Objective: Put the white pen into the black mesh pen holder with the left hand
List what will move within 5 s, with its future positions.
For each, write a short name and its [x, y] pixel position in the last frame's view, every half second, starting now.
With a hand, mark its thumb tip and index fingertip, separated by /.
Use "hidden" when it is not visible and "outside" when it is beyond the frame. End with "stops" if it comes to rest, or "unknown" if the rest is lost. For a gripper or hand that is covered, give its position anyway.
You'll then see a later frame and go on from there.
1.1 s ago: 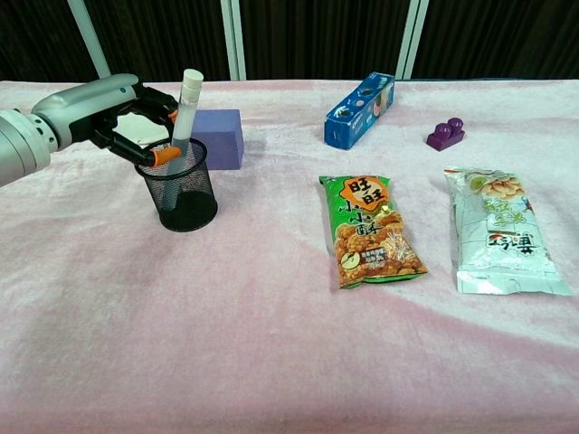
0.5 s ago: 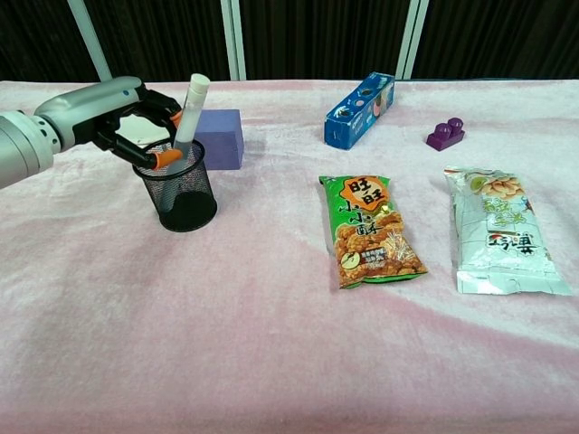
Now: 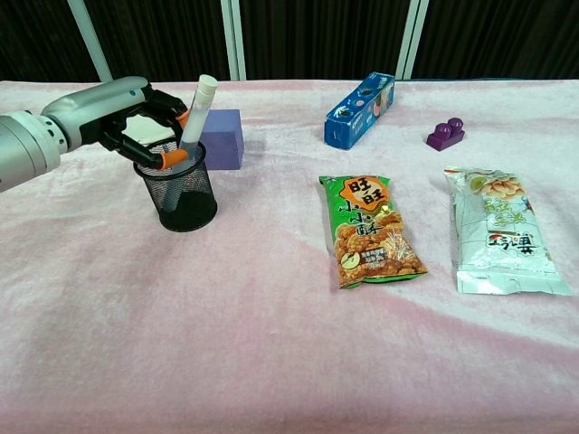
translucent pen-like tube with white cap: [188, 145] [187, 128] [185, 65] [196, 18] [194, 32] [216, 29] [240, 21] [229, 11] [209, 8] [287, 1] hidden
left robot hand: [187, 154]/[190, 124] [186, 139]/[188, 108] [184, 73]/[178, 33] outside [180, 1]/[177, 0] [209, 22]/[208, 0] [220, 0]/[219, 0] [210, 8]/[212, 0] [197, 28]/[204, 0] outside outside

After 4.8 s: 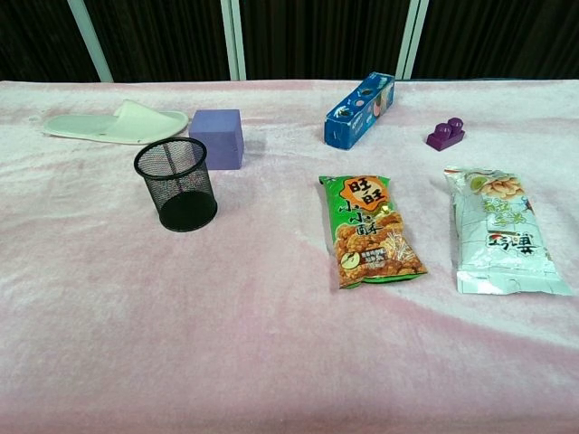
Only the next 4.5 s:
translucent pen-like tube with white cap: hidden [205, 34] [186, 26] [168, 41] [165, 74] [177, 111] [180, 133] [192, 148] [197, 151] [197, 151]
left robot hand: outside [199, 26]/[214, 7] [183, 27]/[193, 4] [168, 52]/[174, 30] [165, 92]/[166, 66] [177, 128]/[173, 93] [180, 145]/[178, 113] [176, 163]/[193, 118] [146, 136]/[164, 67] [56, 73]/[59, 0]

